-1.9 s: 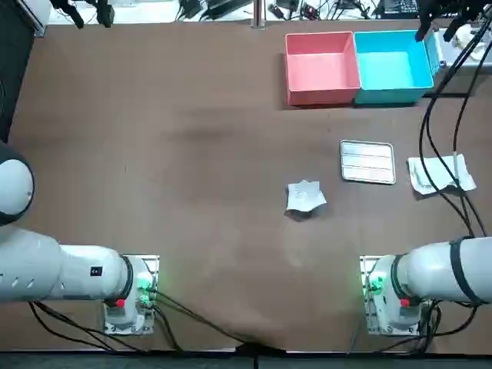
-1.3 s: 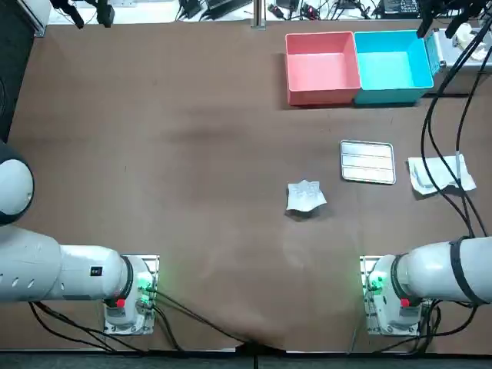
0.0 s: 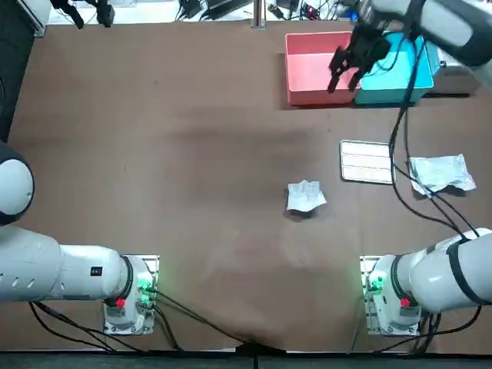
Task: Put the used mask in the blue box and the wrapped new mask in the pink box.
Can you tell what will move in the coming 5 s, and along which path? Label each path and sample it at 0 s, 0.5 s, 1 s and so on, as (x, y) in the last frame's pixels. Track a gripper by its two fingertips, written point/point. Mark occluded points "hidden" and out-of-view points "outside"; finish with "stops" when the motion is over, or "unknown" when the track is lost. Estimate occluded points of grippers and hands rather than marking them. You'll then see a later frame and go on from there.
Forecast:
crumpled white used mask: (306, 197) (306, 197) (306, 197) (306, 197) (306, 197) (306, 197) (306, 197) (306, 197) (308, 184) (323, 145) (352, 96)
right gripper: (331, 92)/(351, 91) (308, 136)/(326, 130) (307, 159)/(323, 151) (307, 170)/(322, 162) (306, 180)/(320, 171) (307, 190)/(320, 181) (308, 195)/(320, 187) (310, 197)/(315, 193) (314, 182)/(317, 180) (332, 143)/(334, 142) (363, 96)/(365, 95)

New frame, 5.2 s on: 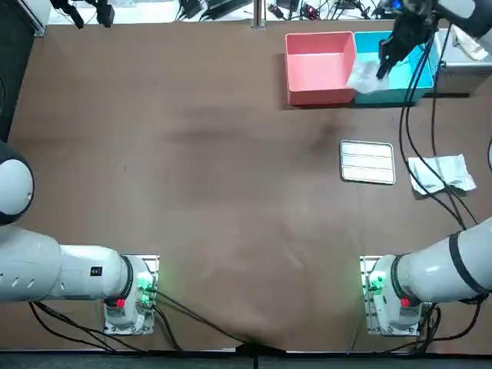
crumpled white used mask: (367, 77) (375, 65) (383, 54) (384, 58) (382, 69) (381, 71) (381, 72) (381, 72) hidden (381, 72) (381, 72)
right gripper: (379, 78)/(381, 78) (386, 68)/(389, 67) (394, 57)/(396, 57) (395, 54)/(403, 54) (392, 54)/(410, 54) (397, 57)/(418, 58) (394, 69)/(418, 71) (384, 99)/(409, 98) (391, 128)/(414, 124) (398, 152)/(420, 147) (406, 168)/(426, 161)

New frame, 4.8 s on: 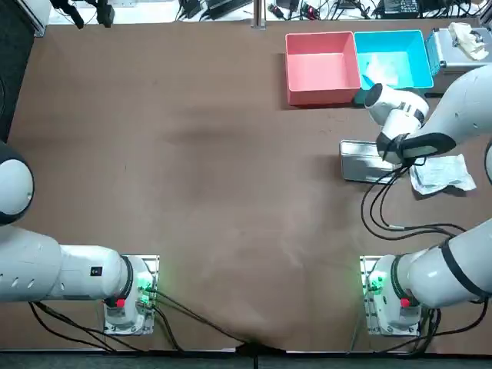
plastic-wrapped new mask: (440, 174) (440, 174) (440, 174) (441, 174) (443, 175) (446, 176) (449, 176) (449, 176) (446, 172) (442, 166) (436, 138)
right gripper: (404, 165)/(424, 160) (410, 173)/(430, 163) (412, 174)/(433, 164) (415, 176)/(435, 165) (419, 176)/(435, 168) (424, 176)/(432, 172) (426, 177)/(430, 175) (427, 176)/(431, 173) (433, 164)/(436, 162) (439, 150)/(443, 148) (440, 118)/(444, 117)

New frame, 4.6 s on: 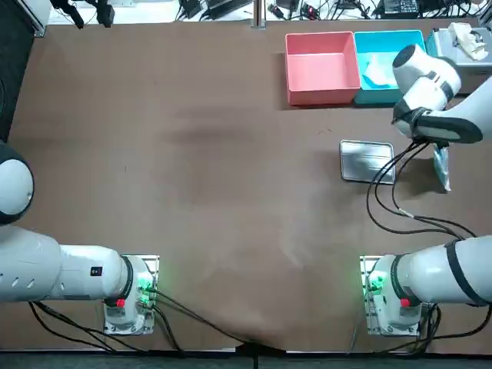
plastic-wrapped new mask: (441, 165) (435, 132) (429, 100) (414, 65) (376, 45) (352, 49) (345, 57) (337, 64) (329, 71) (322, 76) (322, 76)
right gripper: (440, 148)/(444, 146) (440, 112)/(444, 111) (441, 76)/(445, 76) (428, 39)/(432, 39) (384, 18)/(387, 18) (354, 23)/(357, 23) (343, 37)/(351, 39) (333, 52)/(348, 56) (325, 56)/(344, 63) (324, 42)/(344, 50) (351, 32)/(373, 36)

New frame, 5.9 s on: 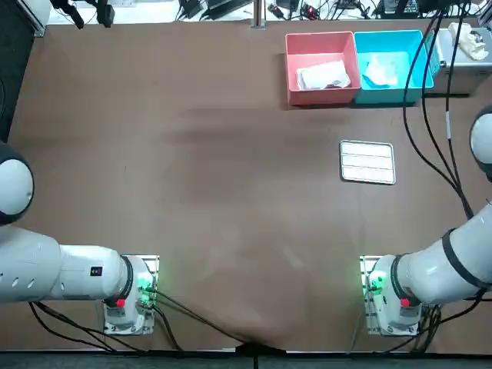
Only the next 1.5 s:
right gripper: (399, 13)/(425, 11) (405, 23)/(432, 21) (410, 32)/(438, 30) (415, 40)/(444, 38)

